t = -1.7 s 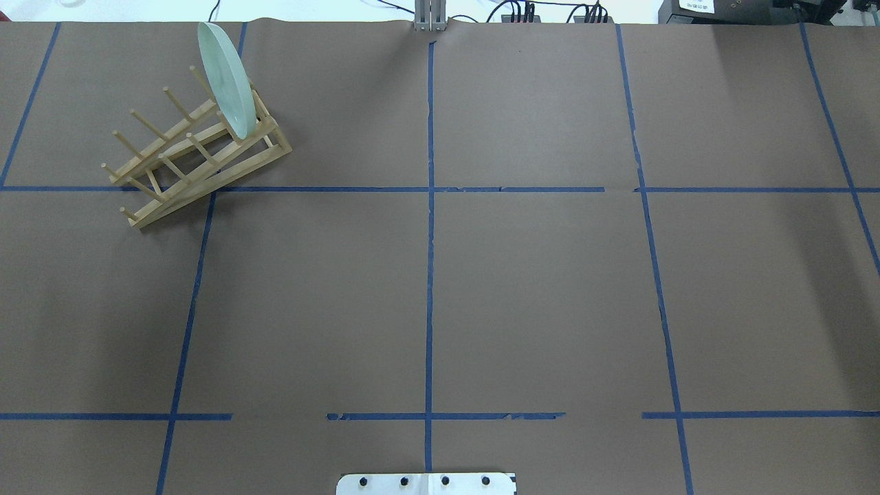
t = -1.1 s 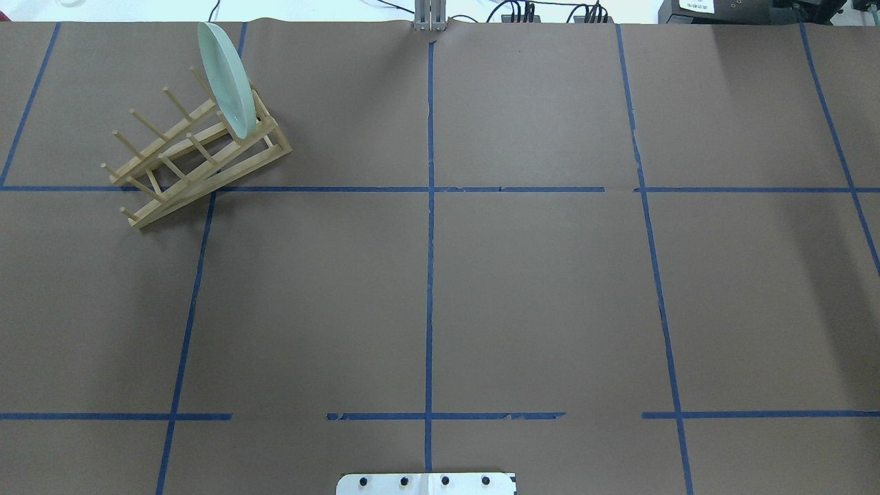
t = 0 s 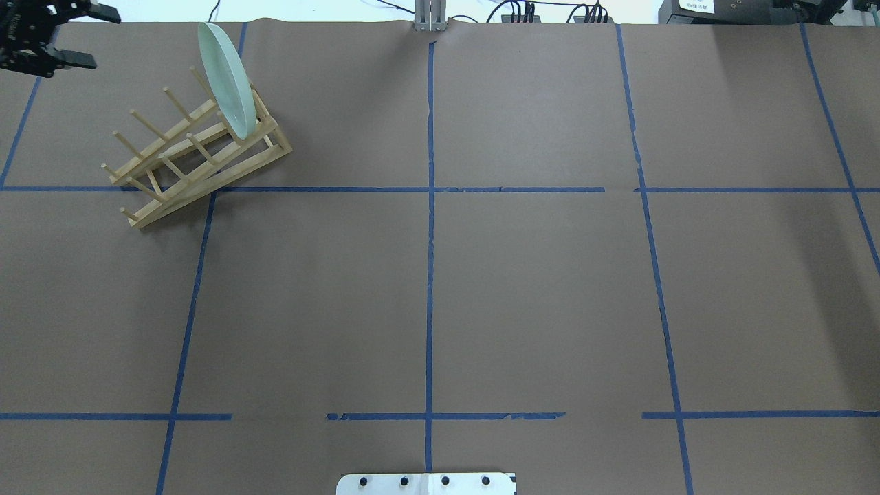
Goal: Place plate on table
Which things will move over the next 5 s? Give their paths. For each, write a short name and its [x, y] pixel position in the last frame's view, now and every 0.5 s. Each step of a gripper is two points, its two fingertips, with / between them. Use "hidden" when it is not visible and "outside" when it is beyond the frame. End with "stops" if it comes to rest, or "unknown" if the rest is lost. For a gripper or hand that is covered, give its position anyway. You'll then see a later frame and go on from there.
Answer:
pale green plate: [227, 80] [227, 80] [227, 80] [227, 80] [230, 81] [235, 88] [220, 70] [205, 52] [202, 36] [233, 27] [296, 115]
robot's left gripper: [94, 64]/[117, 22] [197, 66]/[206, 14] [224, 69]/[231, 23] [231, 67]/[238, 34] [234, 54]/[236, 47] [232, 48]/[233, 46] [222, 44]/[222, 42] [183, 21]/[183, 20] outside outside [325, 68]/[326, 66]

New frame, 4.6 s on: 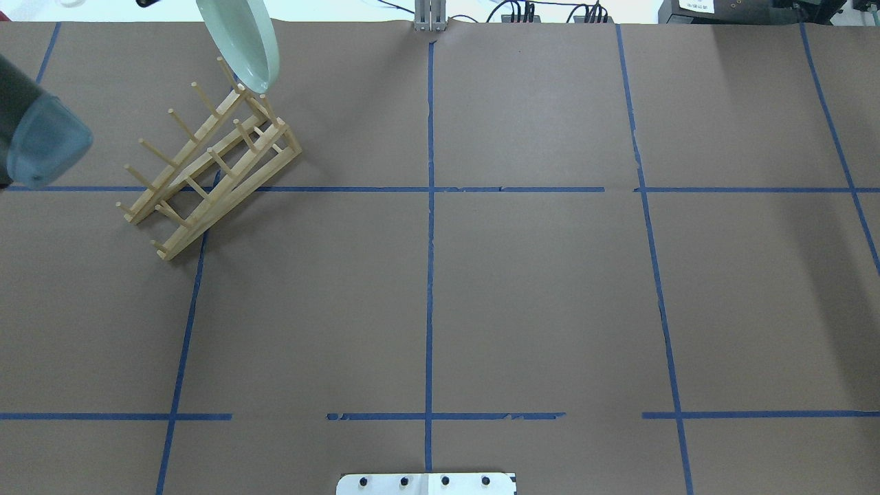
pale green plate: [236, 26] [305, 128] [330, 198] [334, 230] [335, 238] [335, 246] stops
robot's left gripper: outside [338, 84]/[340, 83] [382, 185]/[384, 185] [379, 249]/[380, 249] [361, 253]/[383, 262] [336, 212]/[391, 231] [237, 104]/[301, 112] outside/[41, 47] outside outside outside

